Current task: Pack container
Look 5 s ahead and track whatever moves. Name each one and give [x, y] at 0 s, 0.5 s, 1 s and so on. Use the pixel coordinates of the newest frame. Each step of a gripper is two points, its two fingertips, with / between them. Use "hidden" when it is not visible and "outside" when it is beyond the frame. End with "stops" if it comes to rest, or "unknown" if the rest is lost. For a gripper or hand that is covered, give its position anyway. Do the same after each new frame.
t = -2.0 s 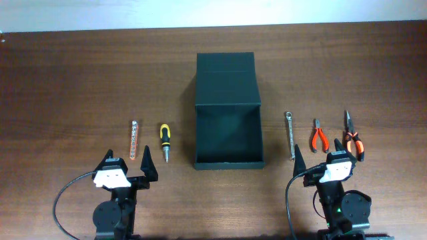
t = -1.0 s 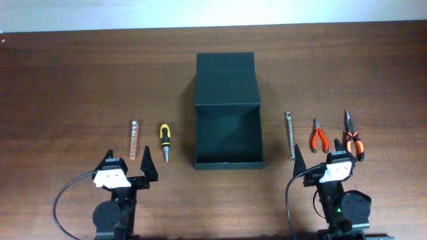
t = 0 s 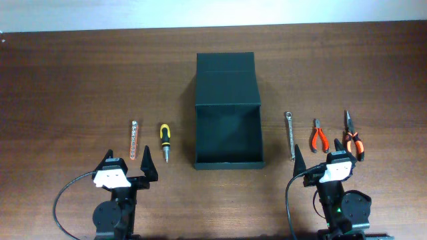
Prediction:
robot's right gripper: [298, 146]/[334, 141] [298, 146]/[334, 141] [298, 146]/[334, 141] [297, 145]/[333, 138] [327, 127]/[370, 129] [297, 124]/[332, 120] [291, 119]/[323, 119] [294, 109]/[326, 107] [290, 111]/[320, 110] [285, 115]/[315, 113] [281, 112]/[311, 110]

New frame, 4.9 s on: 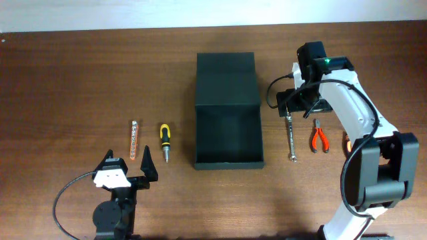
robot's right gripper: [281, 112]/[312, 110] [279, 125]/[309, 123] [278, 124]/[307, 124] [278, 126]/[306, 126] [278, 128]/[307, 128] [281, 130]/[311, 130] [278, 127]/[310, 126] [281, 118]/[311, 118] [278, 130]/[308, 130] [276, 129]/[305, 129] [276, 127]/[304, 127]

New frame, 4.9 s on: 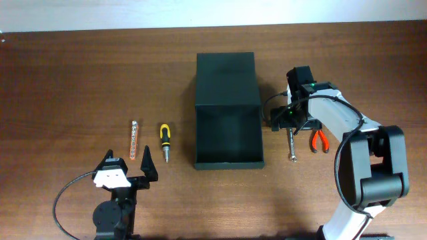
robot's right gripper: [276, 127]/[305, 127] [275, 128]/[304, 127] [282, 126]/[311, 128] [282, 127]/[311, 128] [279, 128]/[308, 129] [279, 129]/[307, 130] [281, 128]/[304, 129] [282, 129]/[293, 128] [283, 129]/[292, 129] stops

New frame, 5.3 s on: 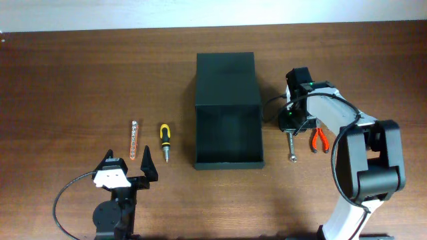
silver ring wrench: [291, 137] [295, 137] [301, 105] [290, 88] [246, 105] [241, 111] [237, 118] [233, 125] [230, 130] [229, 131] [230, 135]
robot's right gripper: [289, 130]/[291, 130] [295, 130]/[295, 130] [300, 94]/[300, 94] [279, 79]/[279, 79] [237, 99]/[237, 99] [231, 107]/[231, 107] [227, 111]/[227, 111] [223, 119]/[223, 119] [223, 127]/[223, 127] [220, 125]/[220, 125] [221, 130]/[221, 130]

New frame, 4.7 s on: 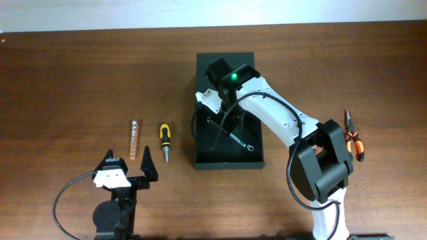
silver ring wrench: [230, 134] [229, 136] [229, 138] [228, 139] [228, 139] [227, 141] [228, 143] stops
robot's right gripper: [222, 130]/[222, 130] [221, 130]/[221, 130] [221, 133]/[221, 133] [221, 136]/[221, 135] [220, 135]/[221, 135] [218, 138]/[222, 133] [219, 141]/[226, 134] [215, 105]/[236, 87] [278, 69]/[312, 62] [330, 94]/[373, 96] [327, 112]/[364, 114]

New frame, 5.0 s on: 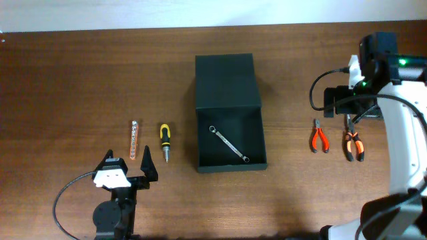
robot's right gripper: [327, 112]/[364, 114] [322, 114]/[357, 110] [315, 130]/[347, 124] [302, 136]/[330, 132] [311, 138]/[340, 135] [313, 137]/[341, 132] [313, 135]/[341, 131] [305, 139]/[332, 136] [303, 133]/[331, 131] stops

